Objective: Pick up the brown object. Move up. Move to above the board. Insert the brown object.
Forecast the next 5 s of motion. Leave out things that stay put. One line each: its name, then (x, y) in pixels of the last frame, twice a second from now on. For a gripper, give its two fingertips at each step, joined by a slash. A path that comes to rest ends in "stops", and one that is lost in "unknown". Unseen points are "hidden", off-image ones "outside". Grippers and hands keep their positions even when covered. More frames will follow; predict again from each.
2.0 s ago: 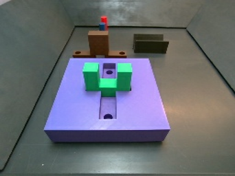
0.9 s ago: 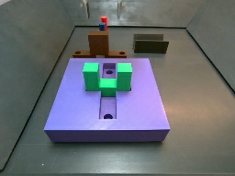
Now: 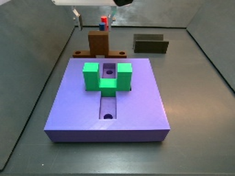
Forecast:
gripper: (109, 29)/(82, 29) (110, 30)/(83, 31) (112, 34)/(85, 34) (111, 37)/(85, 37) (105, 41)/(89, 40) (103, 41)/(91, 40) (103, 40)/(91, 40) (101, 40)/(90, 39) (101, 23)/(88, 22) outside outside

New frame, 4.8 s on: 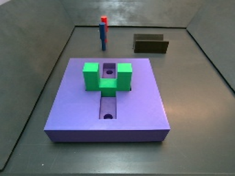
brown T-shaped block: hidden hidden hidden (111, 4) (110, 16) (109, 23) (110, 33) (110, 44) (109, 54) (106, 61) (107, 63)
gripper: outside outside outside outside outside (109, 0)/outside (106, 9)/(104, 3) (108, 22)/(108, 14) (106, 34)/(107, 26) (105, 41)/(107, 32) (106, 45)/(108, 36)

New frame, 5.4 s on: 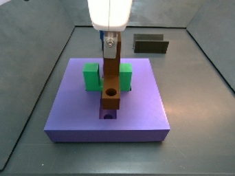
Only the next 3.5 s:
brown T-shaped block: (112, 70) (112, 70) (109, 69) (109, 73) (109, 78) (108, 81) (108, 82) (108, 87)
gripper: (110, 51)/(110, 42) (110, 51)/(110, 42) (107, 50)/(108, 40) (108, 51)/(108, 42) (106, 58)/(106, 48) (106, 64)/(107, 54) (106, 66)/(108, 55) (107, 72)/(108, 62)

